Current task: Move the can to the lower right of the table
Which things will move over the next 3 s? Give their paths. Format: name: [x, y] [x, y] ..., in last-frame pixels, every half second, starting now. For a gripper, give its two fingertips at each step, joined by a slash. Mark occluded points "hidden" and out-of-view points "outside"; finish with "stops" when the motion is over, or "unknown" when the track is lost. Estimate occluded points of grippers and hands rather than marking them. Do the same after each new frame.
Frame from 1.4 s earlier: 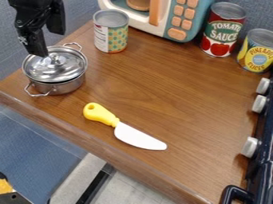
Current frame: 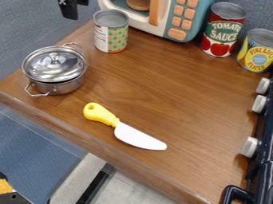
green and yellow patterned can: [111, 31] [116, 31] [131, 42] [153, 62] [172, 91] [191, 122] [195, 128]
black robot gripper: [72, 18]/[84, 5] [90, 26]/[103, 11] [107, 43]/[124, 26] [128, 63]/[148, 43] [146, 88]/[171, 67] [161, 114]/[190, 94] [162, 112]/[190, 95]

